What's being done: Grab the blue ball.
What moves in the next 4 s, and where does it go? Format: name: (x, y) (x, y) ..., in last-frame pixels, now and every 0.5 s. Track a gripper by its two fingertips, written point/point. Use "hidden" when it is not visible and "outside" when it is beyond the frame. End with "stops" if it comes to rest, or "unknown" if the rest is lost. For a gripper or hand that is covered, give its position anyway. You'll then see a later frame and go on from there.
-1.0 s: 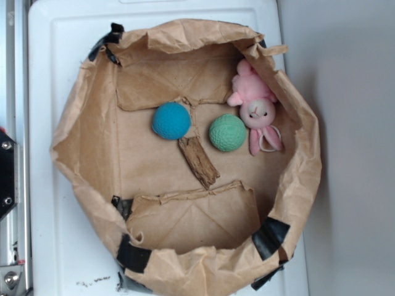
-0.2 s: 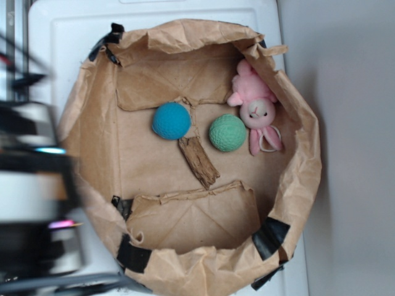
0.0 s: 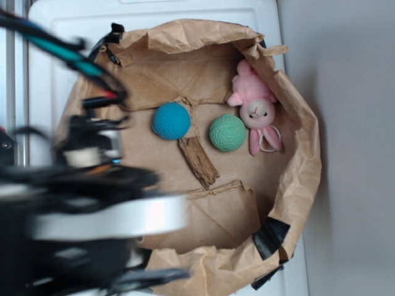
black robot gripper: (111, 162)/(122, 233) (153, 136)/(155, 202) (162, 131)/(162, 196) (173, 116)/(173, 180) (184, 101)/(183, 164) (182, 96)/(182, 156) (172, 96)/(172, 154) (174, 98)/(173, 146) (174, 101)/(172, 141)

